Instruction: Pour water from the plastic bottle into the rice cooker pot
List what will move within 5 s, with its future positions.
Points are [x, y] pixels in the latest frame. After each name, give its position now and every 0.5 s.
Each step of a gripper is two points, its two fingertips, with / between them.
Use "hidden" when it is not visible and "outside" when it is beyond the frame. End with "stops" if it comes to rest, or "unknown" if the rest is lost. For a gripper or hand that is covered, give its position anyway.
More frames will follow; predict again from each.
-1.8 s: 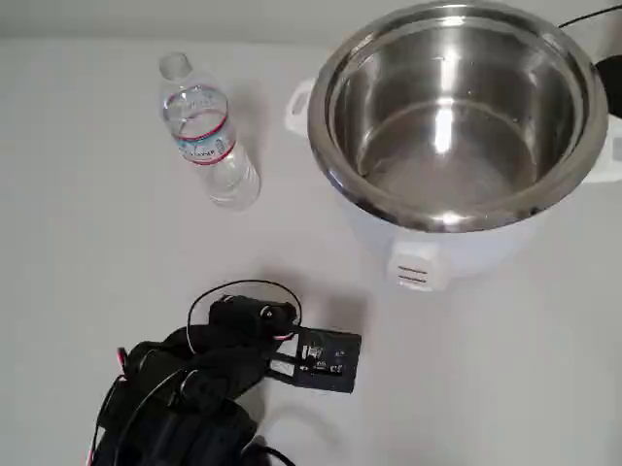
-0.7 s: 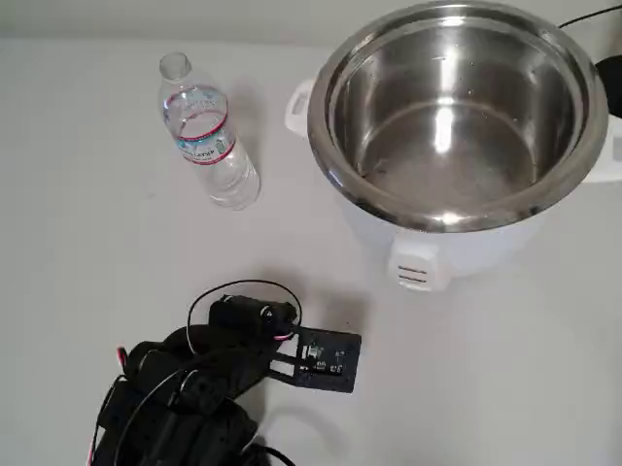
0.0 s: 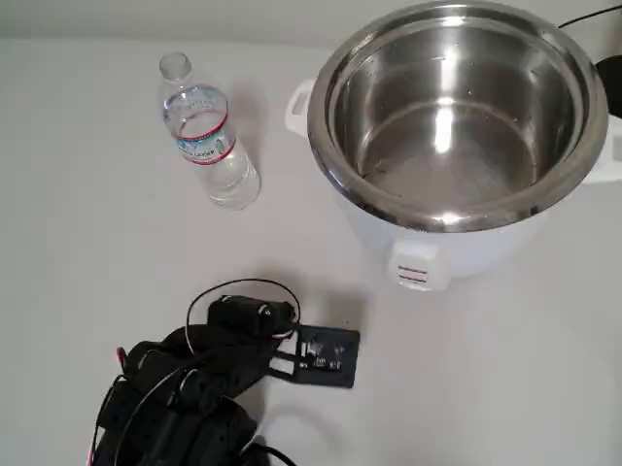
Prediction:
clear plastic water bottle: [208, 135] [208, 135] [208, 135] [213, 130] [215, 121] [230, 114] [222, 78] [192, 29] [294, 21] [354, 12] [369, 16]
gripper: [293, 318]/[293, 318] [252, 275]/[222, 259] [259, 205]/[189, 201] [272, 154]/[198, 150] [252, 123]/[178, 120] [260, 123]/[230, 122] [247, 92]/[230, 91] outside outside outside outside

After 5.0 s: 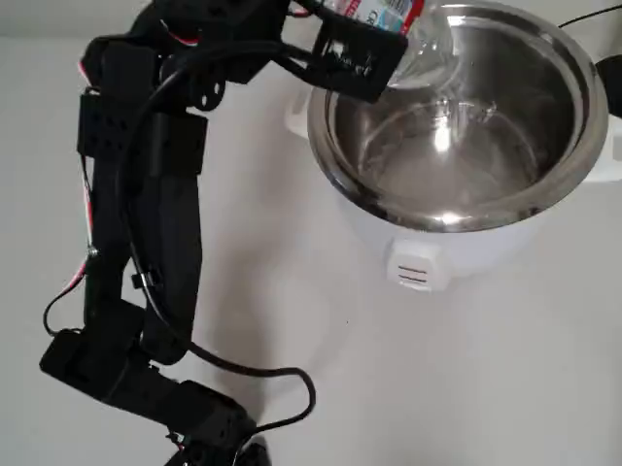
clear plastic water bottle: [369, 16] [362, 16] [366, 17] [366, 15] [367, 14] [375, 15] [391, 15] [397, 11] [354, 7] [272, 19] [191, 31]
gripper: outside outside outside outside outside outside outside outside outside outside [208, 42]/[191, 40]

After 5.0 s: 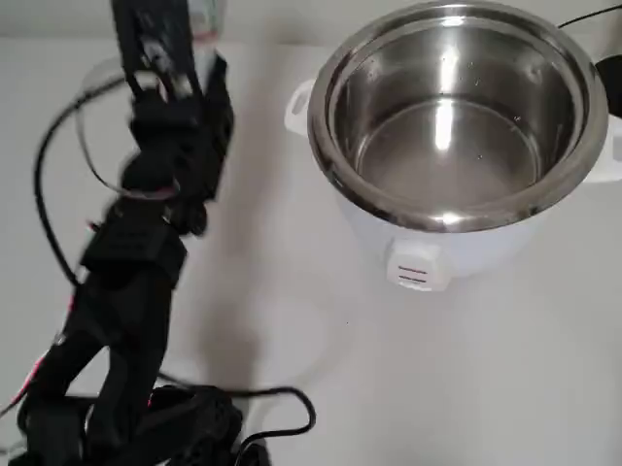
clear plastic water bottle: [191, 31] [226, 86] [248, 114] [249, 103] [251, 99] stops
gripper: [208, 42]/[191, 40] [254, 114]/[240, 113] [280, 123]/[266, 123] [287, 116]/[254, 115] [293, 124]/[230, 123] [295, 135]/[228, 130] [294, 147]/[222, 136] [308, 171]/[233, 143] [304, 193]/[247, 129] [303, 277]/[301, 260] [317, 320]/[317, 320]

